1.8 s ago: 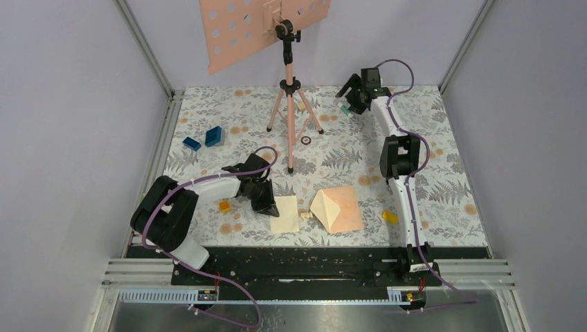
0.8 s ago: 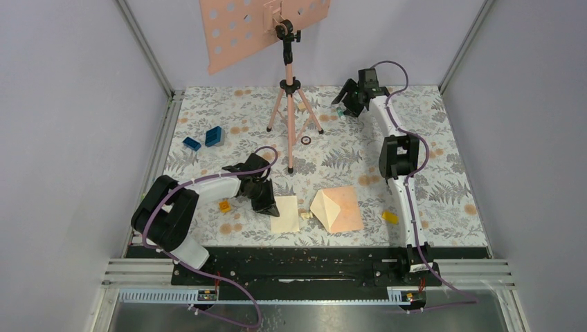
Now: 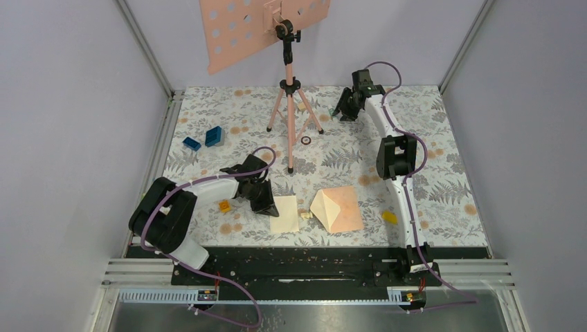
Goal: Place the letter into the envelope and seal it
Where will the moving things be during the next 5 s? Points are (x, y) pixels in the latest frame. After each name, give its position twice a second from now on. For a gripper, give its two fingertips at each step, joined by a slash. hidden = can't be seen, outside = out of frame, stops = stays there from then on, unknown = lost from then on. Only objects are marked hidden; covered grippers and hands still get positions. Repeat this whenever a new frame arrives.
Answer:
green and white glue stick: (334, 114) (334, 114) (334, 114) (330, 116) (330, 117) (330, 123) (329, 143) (328, 162) (328, 162) (329, 163) hidden
robot's right gripper: (333, 116)/(340, 120) (331, 116)/(340, 120) (331, 116)/(339, 121) (328, 119)/(333, 122) (328, 120)/(332, 122) (329, 127)/(333, 129) (333, 150)/(336, 152) (329, 169)/(332, 170) (329, 164)/(342, 168) (321, 197)/(333, 198) (291, 206)/(301, 208)

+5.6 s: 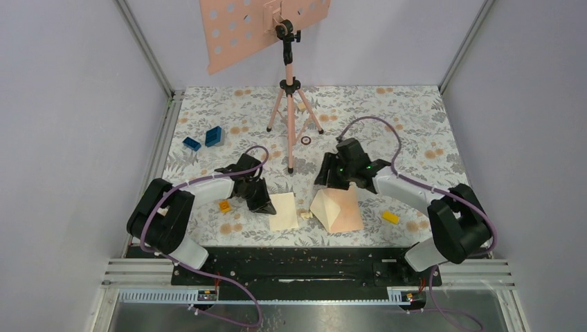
green and white glue stick: hidden hidden hidden hidden hidden (401, 161) (412, 157) (423, 158) (410, 155) (386, 151) (379, 166)
robot's right gripper: (315, 183)/(327, 185) (307, 192)/(319, 192) (291, 205)/(302, 205) (342, 165)/(358, 167) (372, 152)/(392, 155) (373, 158)/(388, 161) (413, 129)/(434, 137) (411, 155)/(429, 164) (418, 159)/(418, 159) (383, 147)/(386, 148) (374, 181)/(381, 184)

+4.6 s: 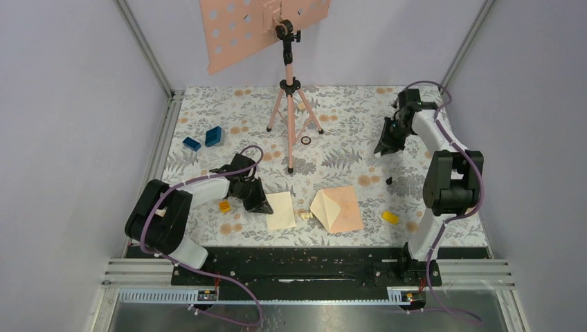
green and white glue stick: (381, 150) (378, 170) (378, 176) hidden hidden hidden hidden hidden hidden hidden hidden
robot's right gripper: (378, 153)/(380, 154) (373, 178)/(383, 183) (355, 172)/(367, 175) (292, 205)/(306, 206) (280, 208)/(293, 211) (285, 209)/(285, 209) (282, 205)/(287, 207) (283, 209)/(294, 212) (282, 211)/(287, 213) (280, 211)/(284, 213) (276, 208)/(279, 211)

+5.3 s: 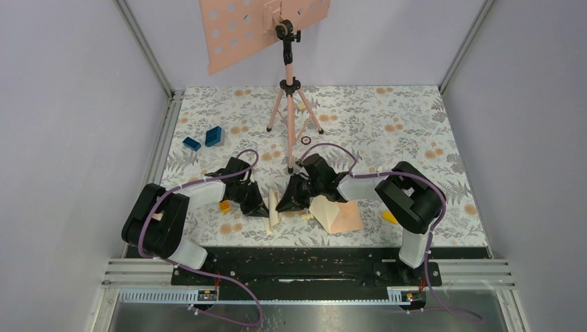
cream paper letter: (273, 212) (272, 212) (271, 213) (279, 209) (288, 208) (292, 208) (285, 208) (278, 207) (274, 212) (278, 215) (278, 215)
robot's left gripper: (270, 216)/(271, 215) (270, 215)/(270, 215) (270, 213)/(270, 213) (275, 205)/(275, 205) (275, 206)/(275, 205) (276, 207)/(276, 206) (277, 206)/(277, 206) (278, 206)/(278, 205) (280, 203)/(280, 202) (271, 210)/(277, 204) (274, 208)/(279, 200)
robot's right gripper: (276, 209)/(278, 210) (276, 209)/(276, 209) (276, 209)/(276, 209) (273, 204)/(273, 204) (283, 198)/(296, 202) (293, 199)/(309, 204) (284, 196)/(294, 205) (277, 189)/(286, 199) (268, 196)/(276, 204) (272, 202)/(279, 208) (273, 204)/(280, 210)

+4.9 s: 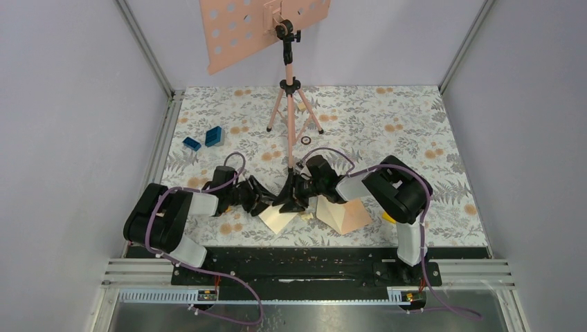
cream paper letter: (278, 216) (281, 211) (283, 209) (283, 208) (283, 205) (284, 197) (285, 189) (285, 189) (286, 187) (286, 182) (284, 179)
robot's left gripper: (274, 208)/(279, 199) (272, 207)/(275, 200) (271, 213)/(275, 207) (271, 213)/(273, 210) (272, 210)/(272, 210) (274, 193)/(274, 193) (275, 193)/(275, 192) (271, 193)/(280, 182) (275, 191)/(280, 181) (280, 177)/(280, 177) (279, 176)/(279, 175)
robot's right gripper: (273, 204)/(280, 210) (275, 204)/(281, 210) (274, 199)/(281, 205) (273, 198)/(280, 205) (275, 198)/(283, 205) (284, 187)/(292, 196) (285, 178)/(286, 185) (287, 183)/(287, 183) (286, 180)/(286, 180) (289, 177)/(289, 184) (293, 182)/(293, 182)

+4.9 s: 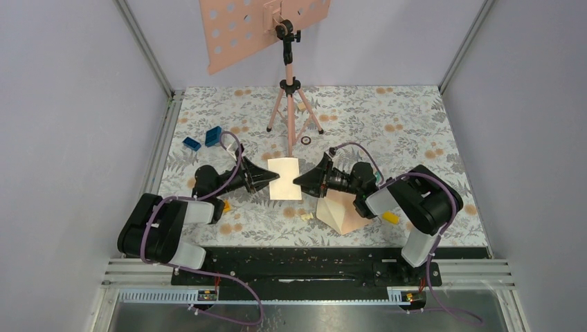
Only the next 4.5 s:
robot's right gripper: (293, 181)/(293, 185) (292, 182)/(292, 183) (292, 185)/(291, 188) (294, 194)/(294, 194) (294, 192)/(294, 199) (287, 180)/(287, 187) (286, 175)/(286, 182) (286, 171)/(286, 171) (287, 169)/(287, 169) (293, 163)/(293, 175)

